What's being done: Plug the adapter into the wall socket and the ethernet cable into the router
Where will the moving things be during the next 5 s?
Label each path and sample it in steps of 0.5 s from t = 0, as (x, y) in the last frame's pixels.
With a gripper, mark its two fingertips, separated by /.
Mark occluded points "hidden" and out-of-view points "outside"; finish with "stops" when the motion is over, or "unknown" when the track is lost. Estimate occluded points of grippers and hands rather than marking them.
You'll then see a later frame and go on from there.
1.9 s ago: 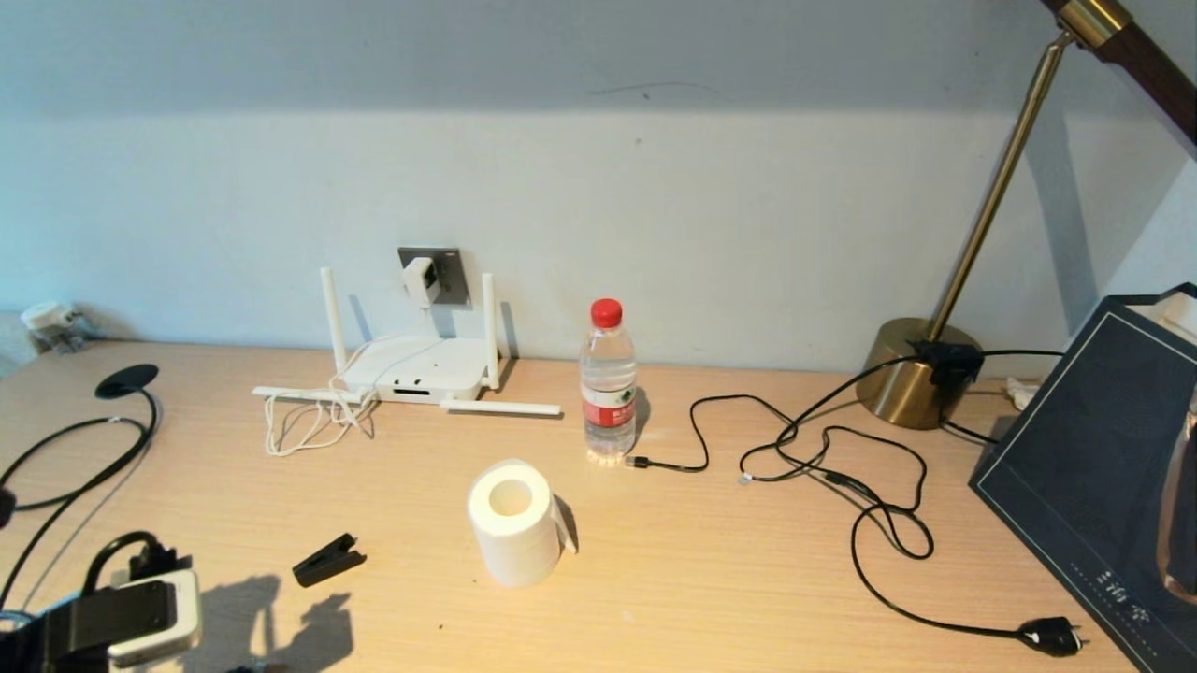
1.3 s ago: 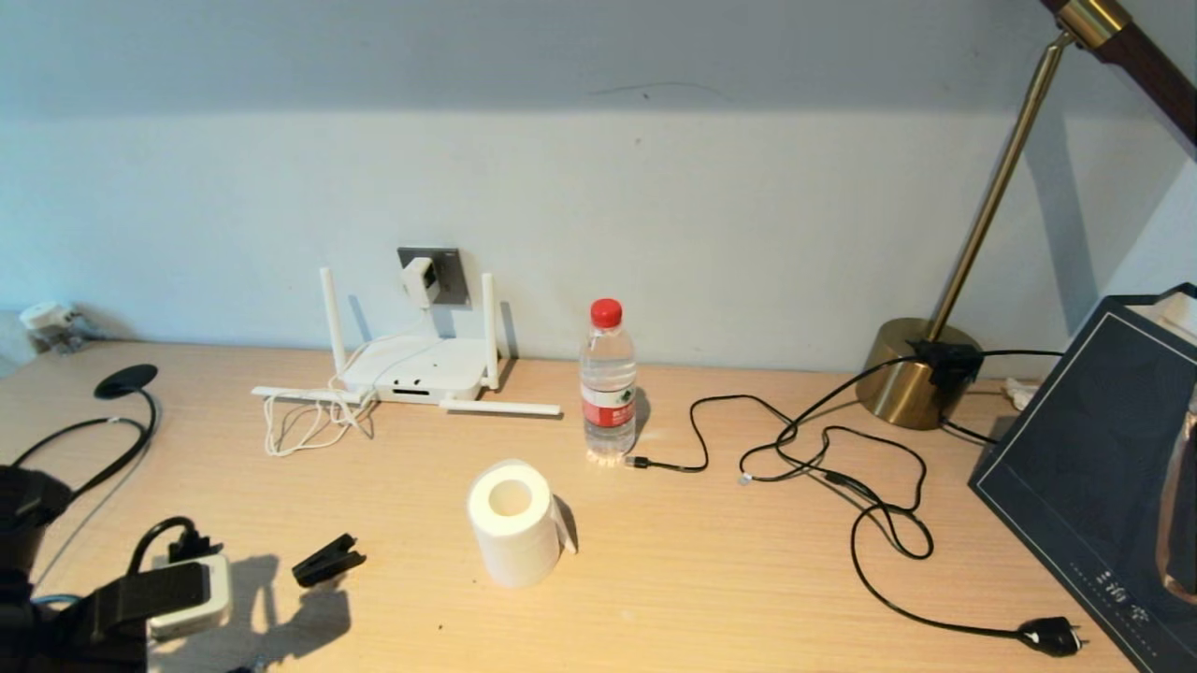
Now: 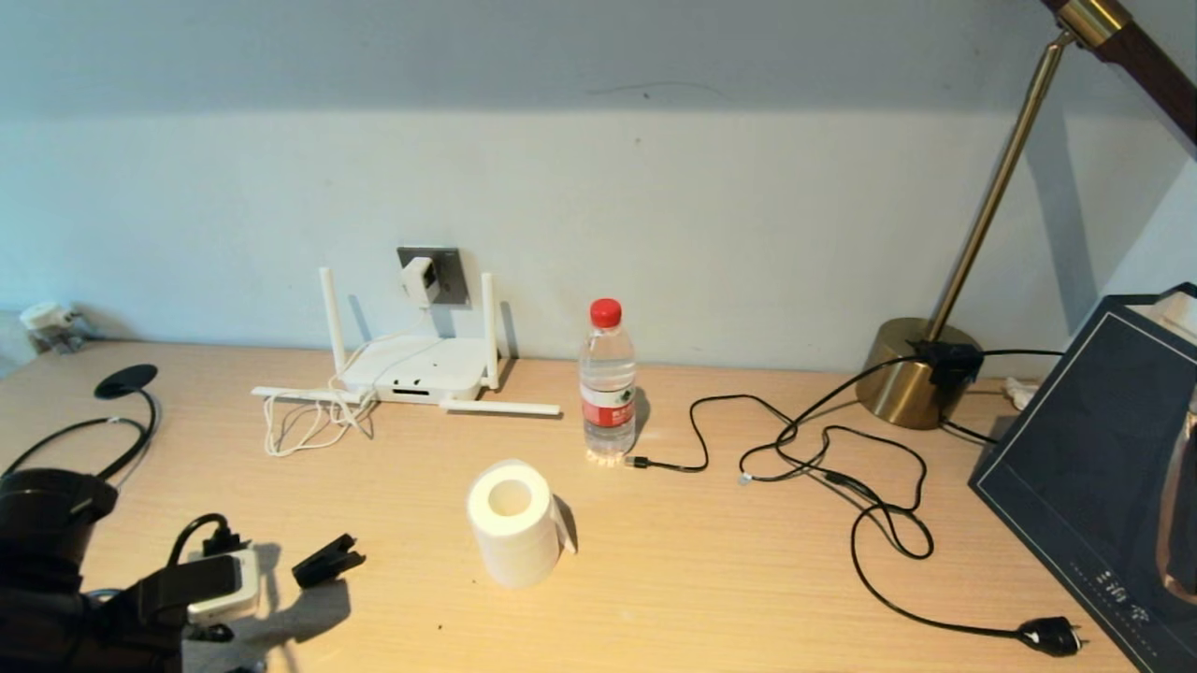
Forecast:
black ethernet cable: (84, 482) (84, 484) (112, 461) (188, 407) (265, 370) (288, 367) (312, 364) (327, 360) (346, 363) (368, 370) (383, 368)
robot's left gripper: (214, 643)/outside outside (273, 621)/(273, 625) (356, 390)/(357, 395) (468, 413)/(469, 417) (493, 409)/(494, 414) (525, 398)/(526, 403) (529, 391)/(530, 396) (552, 395)/(554, 400) (580, 402)/(581, 407) (612, 404)/(613, 409)
robot's right gripper: outside outside outside outside outside outside (1100, 470)/(1100, 470) (839, 448)/(840, 448) (685, 414)/(725, 412) (646, 396)/(707, 397) (637, 408)/(706, 406)

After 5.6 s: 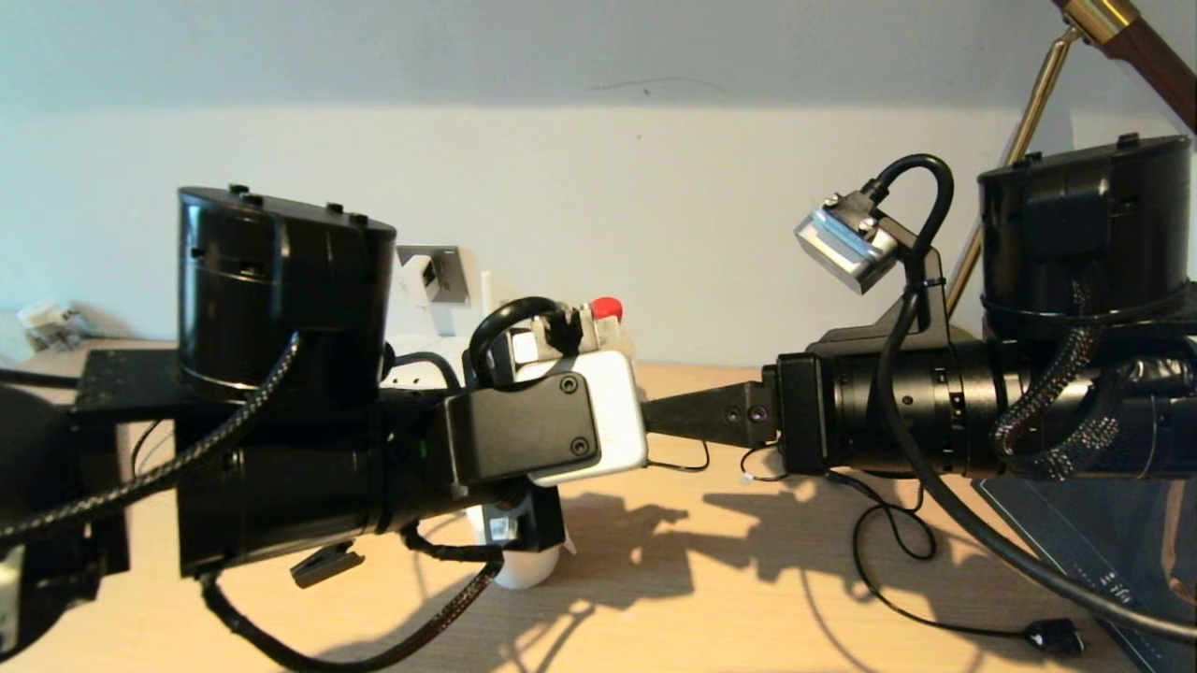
robot's right gripper: (630, 408)/(702, 407) (627, 401)/(698, 401) (645, 391)/(663, 392) (648, 404)/(650, 404) (633, 402)/(665, 408) (624, 418)/(679, 426) (648, 420)/(663, 423) (654, 422)/(657, 423) (655, 431)/(658, 431) (640, 434)/(672, 436) (624, 436)/(680, 439)

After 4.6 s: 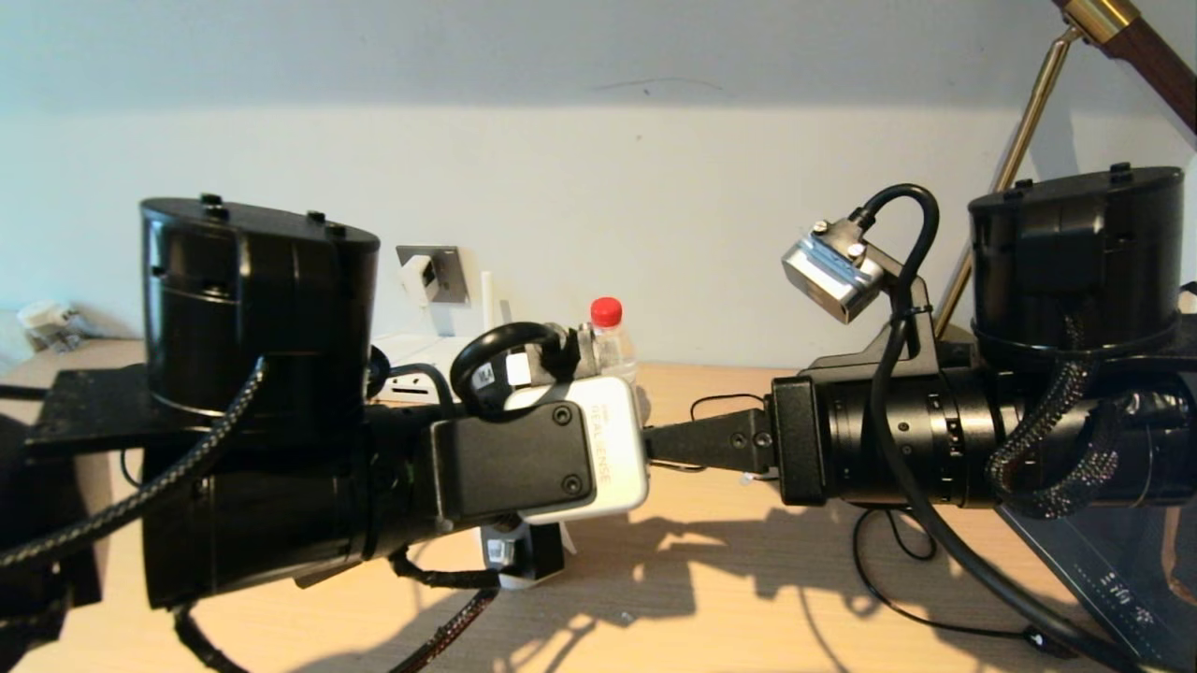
black ethernet cable: (400, 378) (400, 381) (400, 381) (395, 385) (414, 384) (522, 344) (550, 319) (536, 336) (533, 342) stops
robot's left gripper: (625, 417)/(626, 424) (626, 423)/(627, 429) (627, 421)/(628, 427) (629, 416)/(633, 441) (583, 363)/(604, 473) (659, 245)/(687, 391) (759, 173)/(774, 351) (808, 117)/(815, 331) (801, 142)/(802, 348) (803, 129)/(805, 337) (808, 129)/(810, 335)
robot's right gripper: (635, 436)/(673, 438) (623, 435)/(680, 438) (651, 433)/(656, 433) (650, 438)/(656, 438) (691, 411)/(696, 414) (805, 257)/(804, 270) (847, 202)/(845, 219) (843, 234)/(842, 251) (852, 246)/(851, 263) (854, 257)/(853, 275) (850, 263)/(849, 280)

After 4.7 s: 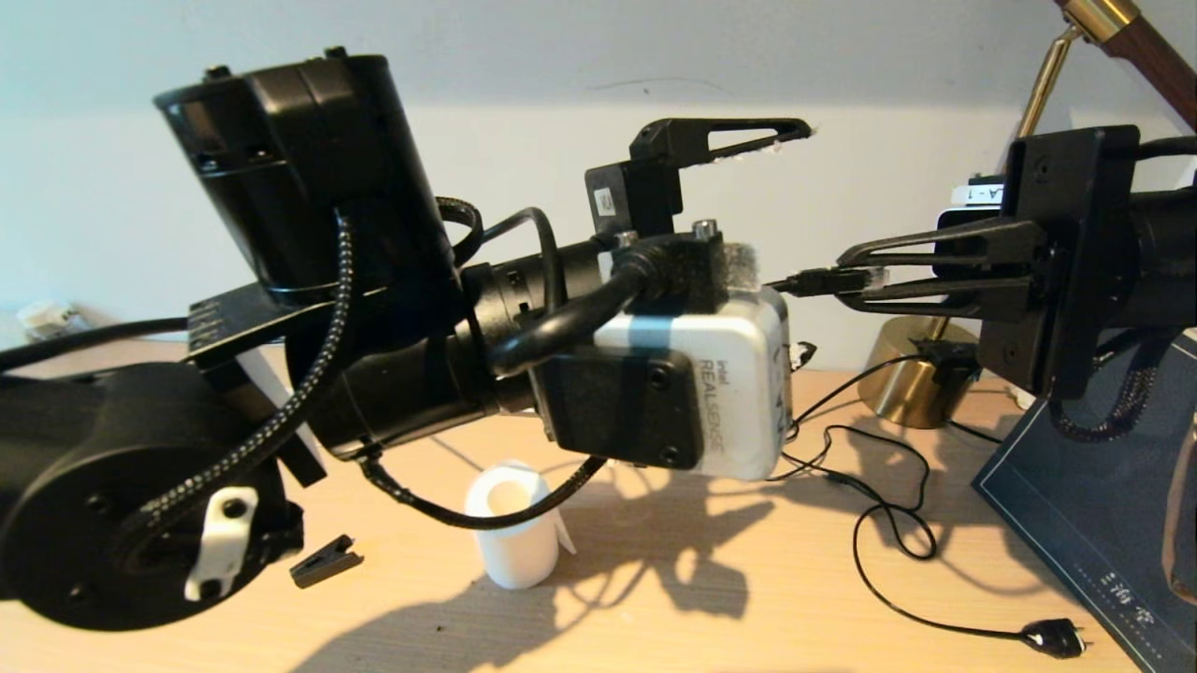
robot's left gripper: (805, 128)/(807, 336) (810, 136)/(811, 339) (815, 160)/(815, 341) (828, 252)/(827, 278) (833, 254)/(833, 268) (836, 194)/(836, 282) (831, 152)/(831, 320) (821, 143)/(822, 343) (816, 190)/(817, 324) (825, 261)/(825, 270) (826, 262)/(826, 270)

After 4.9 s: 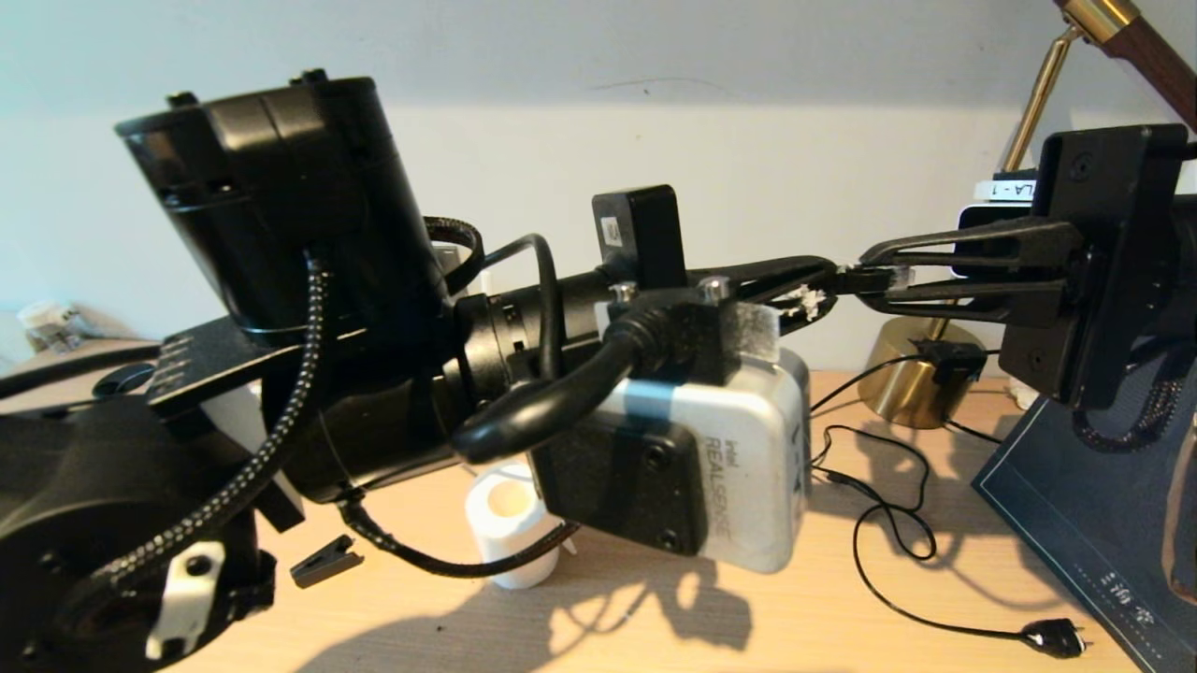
black ethernet cable: (550, 346) (550, 348) (550, 350) (531, 360) (474, 390) (417, 421) (318, 453) (228, 491) (209, 534) (200, 543) (180, 508)
robot's left gripper: (826, 262)/(826, 270) (827, 227)/(827, 291) (831, 182)/(830, 343) (832, 212)/(831, 321) (836, 269)/(835, 278) (822, 276)/(822, 285) (510, 347)/(514, 352) (379, 361)/(383, 362) (344, 427)/(348, 426) (356, 463)/(360, 462) (379, 427)/(383, 427)
robot's right gripper: (872, 266)/(870, 285) (872, 269)/(870, 288) (872, 268)/(870, 286) (873, 268)/(871, 286) (872, 273)/(870, 291) (884, 237)/(870, 350) (1038, 187)/(1001, 315) outside outside outside outside

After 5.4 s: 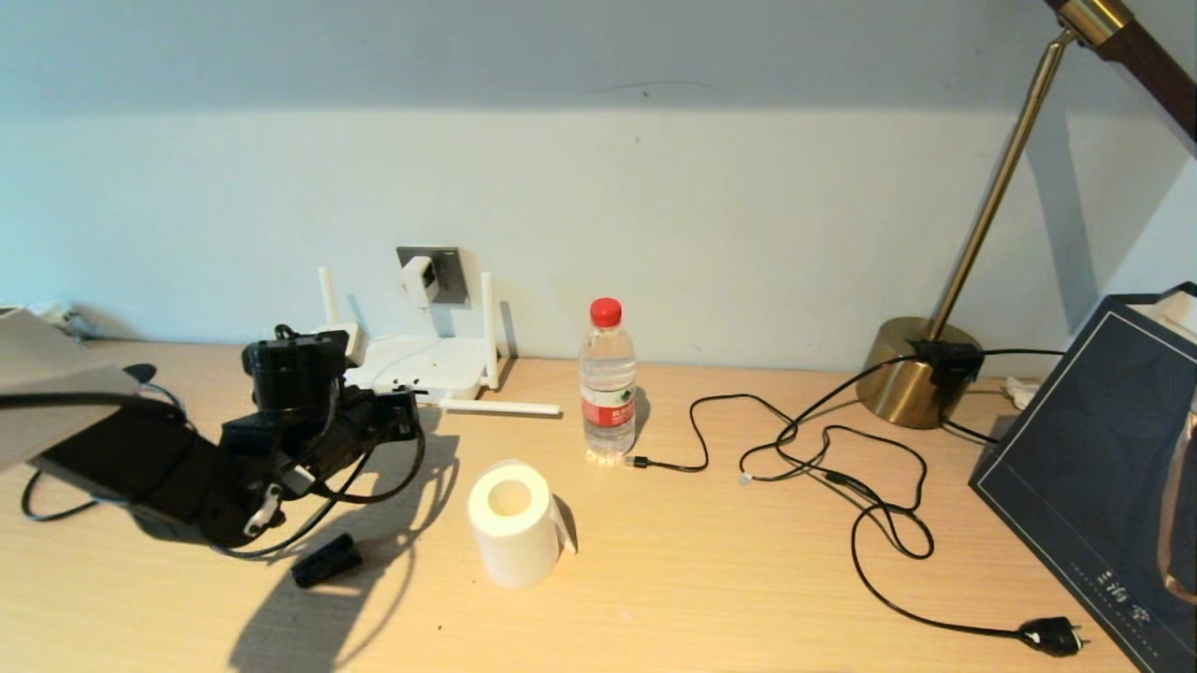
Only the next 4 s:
robot's left gripper: (394, 397)/(397, 397) (392, 403)/(395, 403) (382, 412)/(385, 412) (384, 414)/(387, 414) (382, 414)/(385, 414) (384, 413)/(387, 413) (372, 411)/(375, 411) stops

